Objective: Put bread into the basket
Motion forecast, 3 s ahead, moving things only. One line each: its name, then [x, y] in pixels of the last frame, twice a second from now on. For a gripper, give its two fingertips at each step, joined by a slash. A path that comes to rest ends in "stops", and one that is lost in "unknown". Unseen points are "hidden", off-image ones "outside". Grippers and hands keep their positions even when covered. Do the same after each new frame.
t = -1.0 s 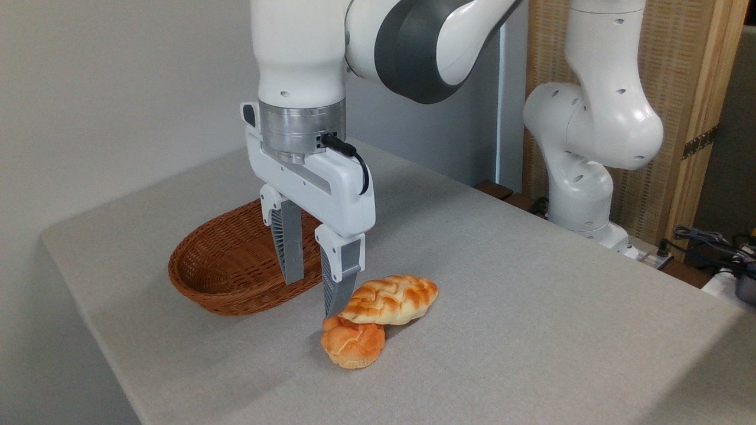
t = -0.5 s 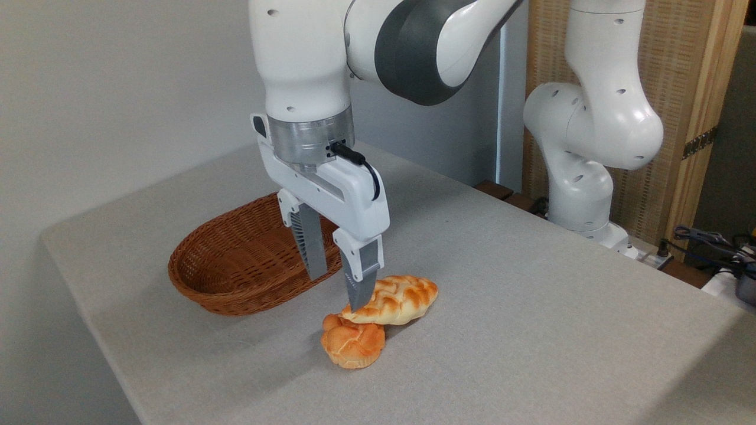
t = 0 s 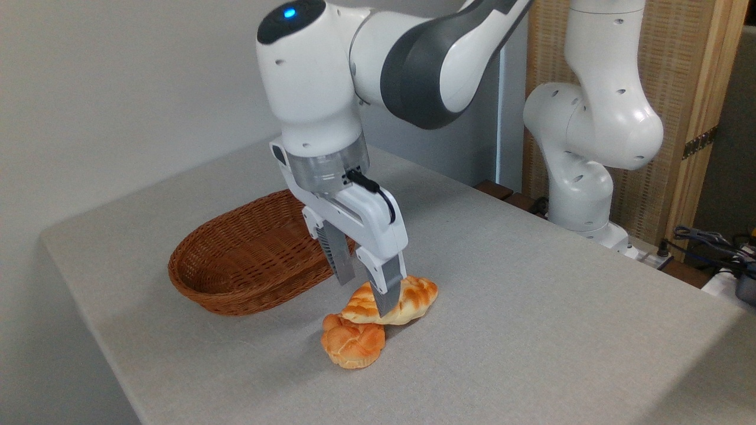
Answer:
long braided bread: [391, 300] [392, 302] [390, 301] [380, 295] [331, 243] [283, 229] [275, 233]
white gripper with gray fingers: [347, 281]/[389, 313] [370, 296]/[405, 322] [372, 296]/[400, 319] [365, 287]/[390, 309] [317, 235]/[339, 255] [273, 221]/[292, 240] [263, 223]/[288, 248]

